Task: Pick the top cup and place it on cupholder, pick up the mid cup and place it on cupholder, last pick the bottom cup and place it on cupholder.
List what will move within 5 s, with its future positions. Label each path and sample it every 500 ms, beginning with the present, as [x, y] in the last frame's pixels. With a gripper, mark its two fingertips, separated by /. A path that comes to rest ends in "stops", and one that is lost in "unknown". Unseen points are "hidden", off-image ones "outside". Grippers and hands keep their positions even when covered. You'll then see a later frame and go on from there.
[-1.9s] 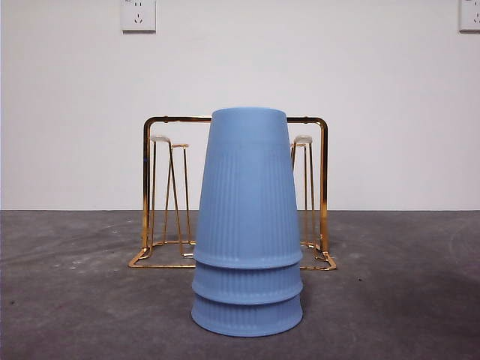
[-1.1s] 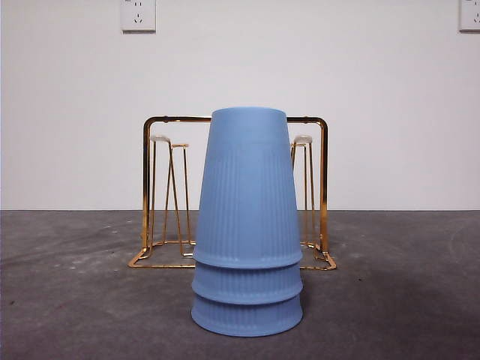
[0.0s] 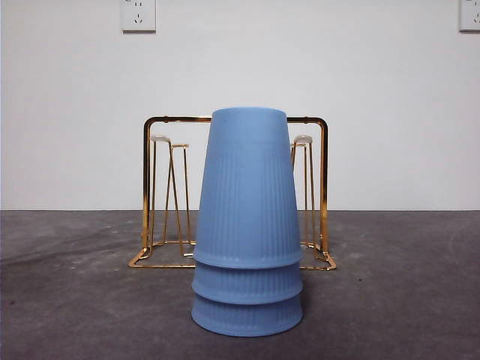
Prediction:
blue ribbed cup: [248, 189] [248, 189] [248, 189] [248, 189] [251, 188] [246, 180] [236, 88] [275, 44] [309, 75] [302, 148] [305, 182]
right gripper: outside outside [307, 0]/[347, 47] [227, 75]/[292, 111] [215, 122]/[281, 136] [212, 121]/[276, 128] [202, 28]/[267, 47] [247, 6]/[300, 7] [284, 34]/[335, 38] [273, 112]/[319, 112] [273, 143]/[319, 143]

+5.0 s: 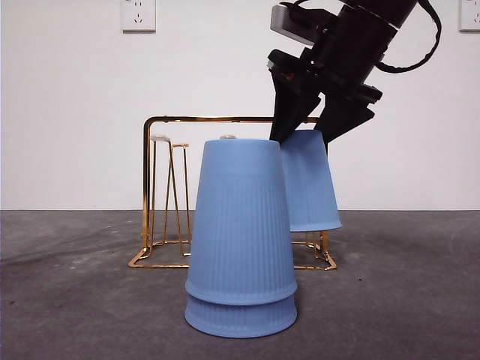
blue ribbed cup: [241, 224] [241, 224] [241, 224] [241, 224] [241, 224] [241, 221] [238, 212] [218, 106] [147, 53] [138, 81] [152, 144]
left gripper: outside outside [12, 41]/[41, 2] [162, 99]/[224, 52] [205, 156]/[277, 136] [210, 167]/[272, 164] [205, 160]/[268, 158] [175, 66]/[239, 51] [113, 16]/[169, 13] [109, 45]/[159, 46] [128, 111]/[174, 111]
right gripper: [273, 144]/[319, 143] [274, 123]/[314, 132] [341, 0]/[382, 15] outside outside outside outside outside outside outside outside

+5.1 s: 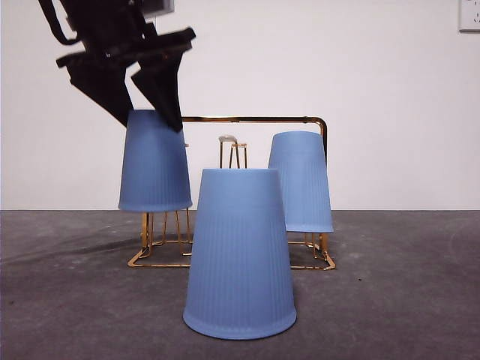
blue ribbed cup: [155, 162] [157, 183] stops
blue ribbed cup: [240, 255] [240, 255] [240, 255] [240, 255] [240, 255] [240, 255] [239, 245] [232, 74] [244, 66] [229, 135] [228, 177]
left gripper: [133, 129]/[178, 130] [136, 149]/[181, 150] [110, 93]/[160, 86] outside outside outside outside outside outside outside outside
right gripper: outside outside outside [259, 0]/[312, 42] [207, 120]/[269, 142] [200, 196]/[271, 198] [209, 199]/[274, 193] [211, 36]/[268, 45] [227, 32]/[276, 43] [210, 106]/[257, 108] [203, 151]/[253, 148]

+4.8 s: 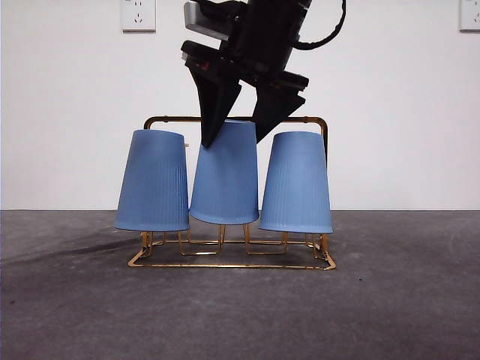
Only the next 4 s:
blue ribbed cup: [296, 183] [308, 182] [302, 183] stops
blue ribbed cup: [227, 173] [230, 184] stops
right gripper: [205, 146]/[252, 143] [199, 158]/[255, 155] [205, 73]/[256, 86] outside [377, 0]/[407, 19] outside outside outside outside

